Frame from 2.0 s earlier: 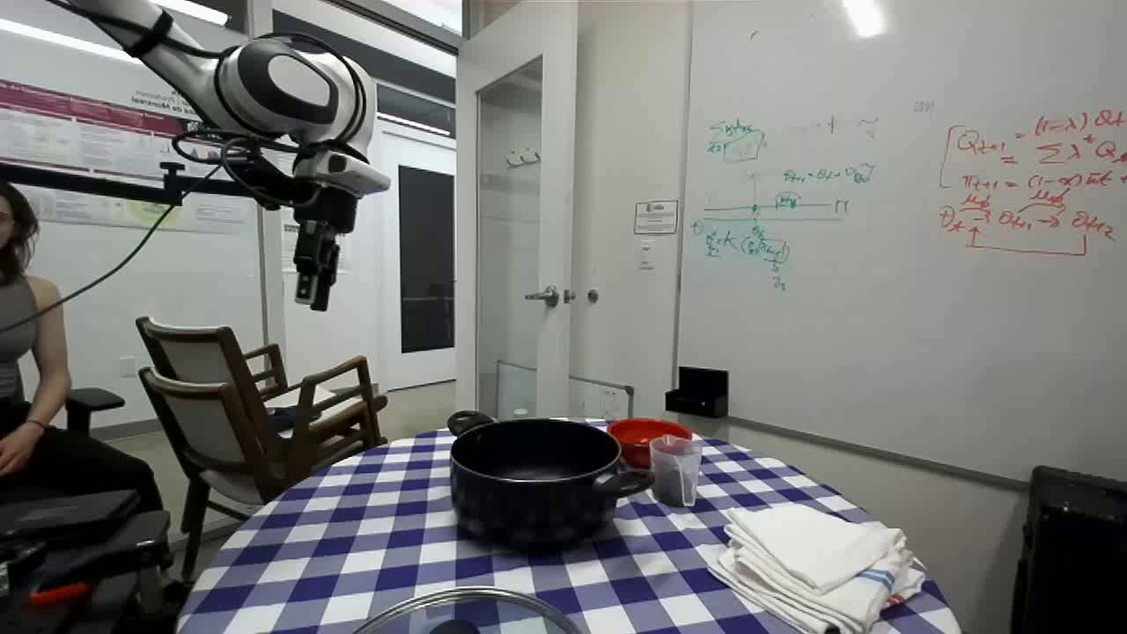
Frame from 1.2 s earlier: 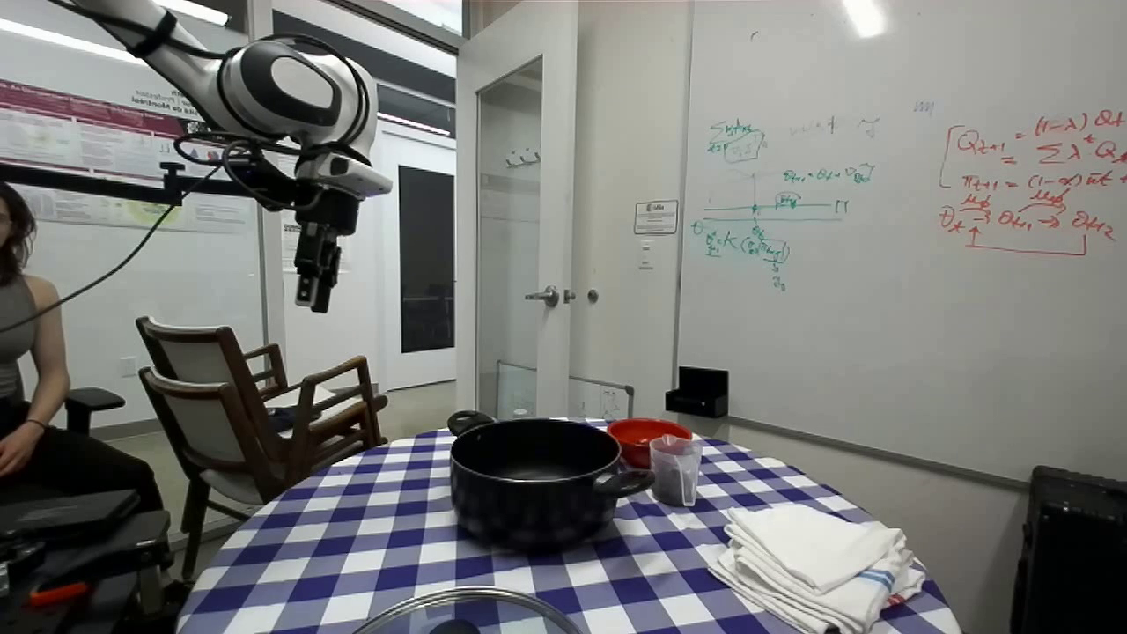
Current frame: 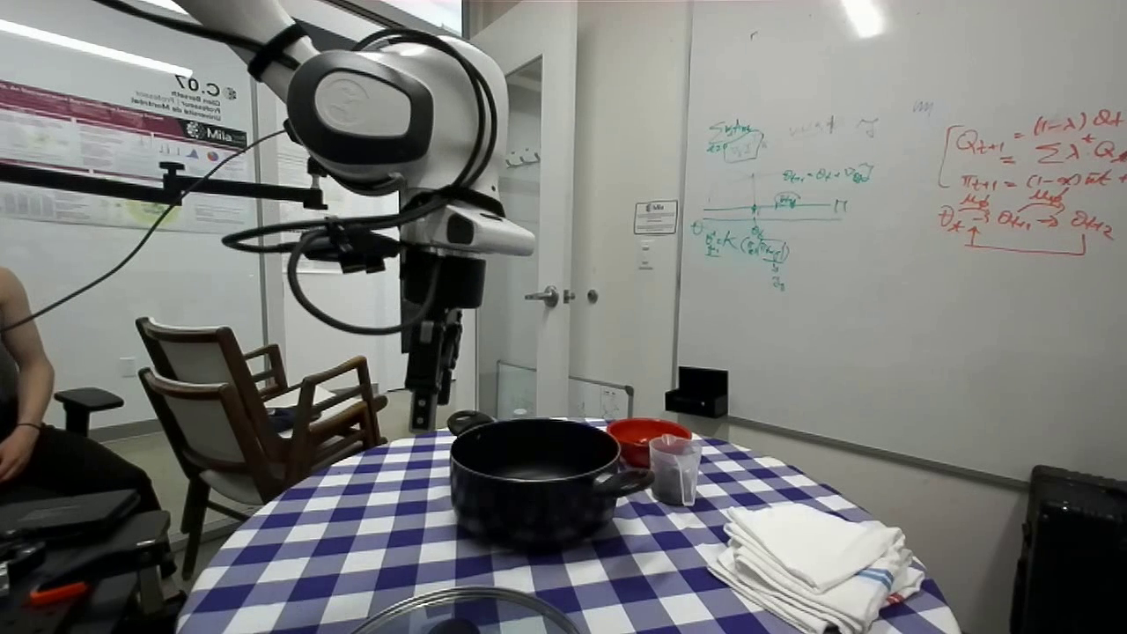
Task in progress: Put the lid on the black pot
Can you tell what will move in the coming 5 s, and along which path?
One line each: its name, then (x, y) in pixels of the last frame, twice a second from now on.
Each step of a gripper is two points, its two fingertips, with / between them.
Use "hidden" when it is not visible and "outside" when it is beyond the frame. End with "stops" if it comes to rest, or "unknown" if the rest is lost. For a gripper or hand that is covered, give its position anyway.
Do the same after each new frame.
glass pot lid: (465, 632) (465, 632) (465, 632) (465, 632) (464, 632) (462, 632) (460, 632) (445, 629) (435, 595) (390, 542) (419, 460)
gripper: (423, 433)/(439, 407) (410, 535)/(418, 488) (411, 605)/(423, 546) outside/(446, 577) outside/(457, 599) outside/(465, 617) outside outside/(446, 624) (442, 578)/(456, 557) (399, 502)/(428, 497) (407, 413)/(437, 416)

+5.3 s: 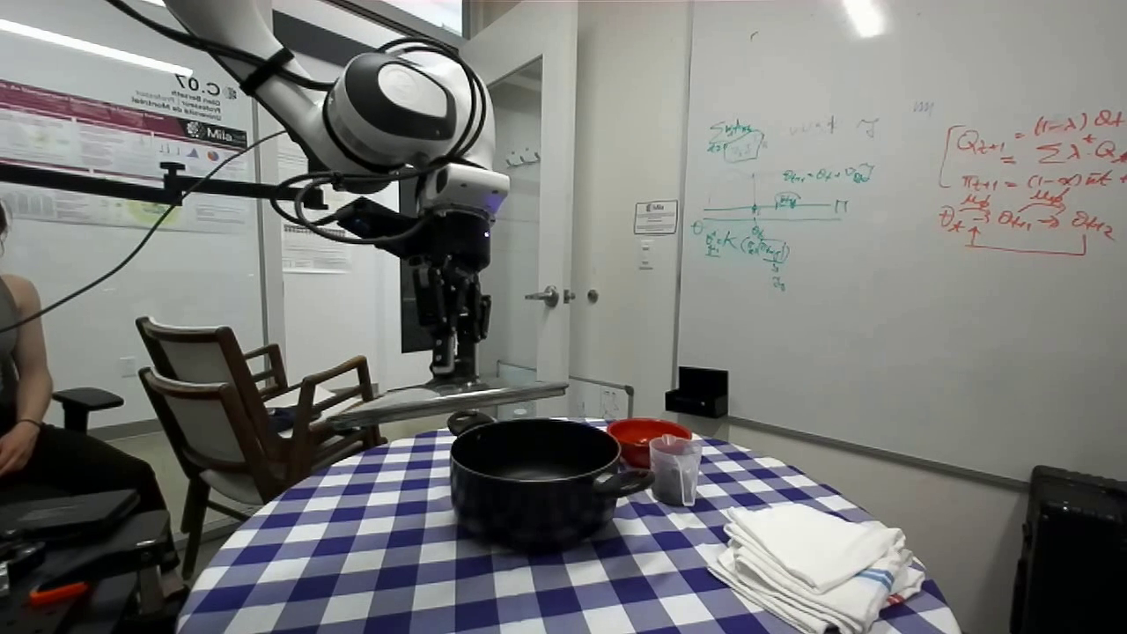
glass pot lid: (442, 403) (508, 408) (541, 423) (544, 424) (538, 441) (541, 439) (542, 429) (538, 440) stops
gripper: (448, 374)/(469, 377) (508, 384)/(514, 382) (542, 394)/(542, 392) (547, 399)/(544, 395) (541, 417)/(538, 412) (544, 417)/(540, 411) (548, 403)/(544, 399) (544, 417)/(540, 411) stops

